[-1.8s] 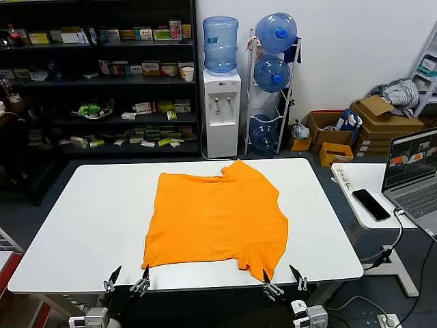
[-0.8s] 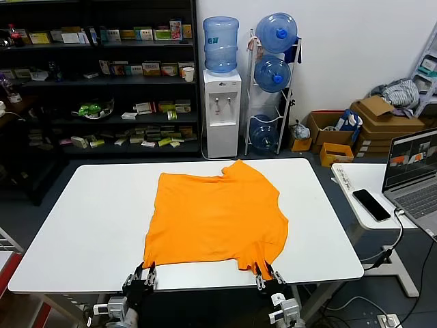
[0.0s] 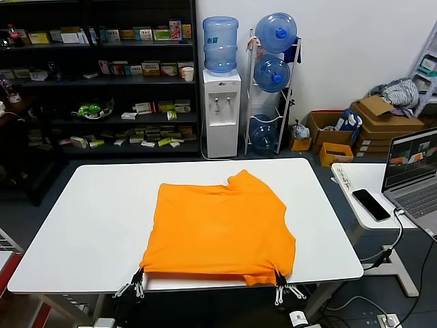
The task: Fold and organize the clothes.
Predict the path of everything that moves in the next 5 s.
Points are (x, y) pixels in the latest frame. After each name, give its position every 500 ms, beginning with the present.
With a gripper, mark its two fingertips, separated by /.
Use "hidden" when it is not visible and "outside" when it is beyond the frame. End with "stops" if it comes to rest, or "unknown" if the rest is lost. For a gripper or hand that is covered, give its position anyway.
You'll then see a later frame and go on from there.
orange T-shirt: (221, 230) (221, 224) (221, 221) (223, 221) (223, 221) (223, 221) (223, 227) (225, 239) stops
robot's left gripper: (141, 264)/(143, 264) (145, 252)/(147, 252) (153, 221)/(156, 221) (139, 223)/(156, 225) (133, 240)/(158, 241) (143, 244)/(157, 244) (148, 246)/(150, 246) (142, 261)/(146, 261) (133, 232)/(152, 233) (141, 208)/(163, 207) (146, 206)/(165, 206)
robot's right gripper: (282, 271)/(280, 271) (284, 236)/(281, 236) (274, 218)/(268, 219) (294, 227)/(273, 232) (303, 247)/(279, 251) (297, 250)/(287, 251) (299, 252)/(297, 252) (308, 262)/(302, 263) (306, 211)/(285, 214) (277, 187)/(256, 188) (262, 198)/(248, 199)

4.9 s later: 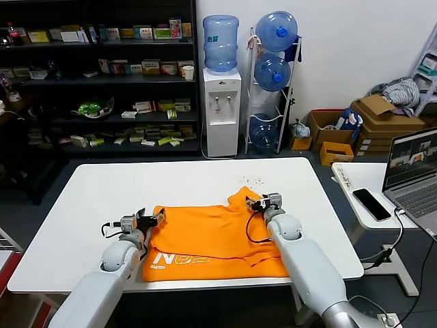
orange T-shirt: (223, 241) (221, 241) (220, 241) (218, 243) (220, 253) (224, 256) (224, 256) (225, 256) (205, 255) (155, 251) (131, 250)
robot's left gripper: (144, 206)/(165, 206) (154, 205)/(163, 205) (158, 203)/(160, 203) (154, 205)/(155, 205) (152, 220)/(153, 220) (146, 237)/(159, 239) (140, 247)/(165, 247) (150, 252)/(163, 252) (149, 246)/(151, 246) (73, 234)/(76, 234) (94, 230)/(96, 230)
robot's right gripper: (264, 196)/(248, 198) (254, 200)/(249, 201) (255, 197)/(254, 197) (268, 202)/(267, 202) (280, 226)/(278, 226) (297, 233)/(280, 236) (312, 235)/(284, 239) (315, 236)/(287, 240) (314, 236)/(286, 239) (305, 230)/(278, 232) (301, 232)/(275, 234)

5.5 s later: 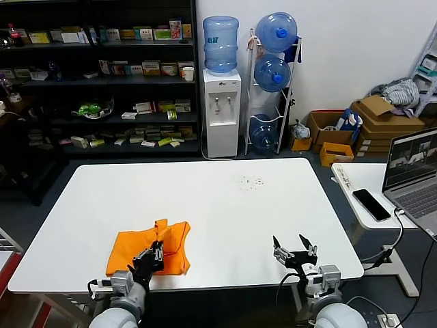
orange T-shirt: (150, 251) (152, 251) (152, 251) (152, 251) (153, 251) (153, 250) (119, 243) (122, 242) (137, 242) (161, 244) (186, 245)
robot's left gripper: (157, 234)/(159, 234) (143, 237)/(158, 237) (86, 244)/(113, 242) (98, 245)/(122, 243) (111, 245)/(124, 244) (118, 245)/(120, 245) (103, 220)/(105, 220) (39, 214)/(41, 214) (146, 224)/(148, 224) (207, 222)/(214, 221) (144, 226)/(167, 225)
robot's right gripper: (302, 235)/(276, 236) (299, 235)/(273, 236) (293, 235)/(267, 236) (294, 237)/(268, 238) (296, 237)/(269, 238) (297, 236)/(271, 237) (293, 233)/(268, 234) (290, 230)/(264, 231) (300, 234)/(274, 233) (308, 232)/(282, 230) (318, 226)/(291, 227)

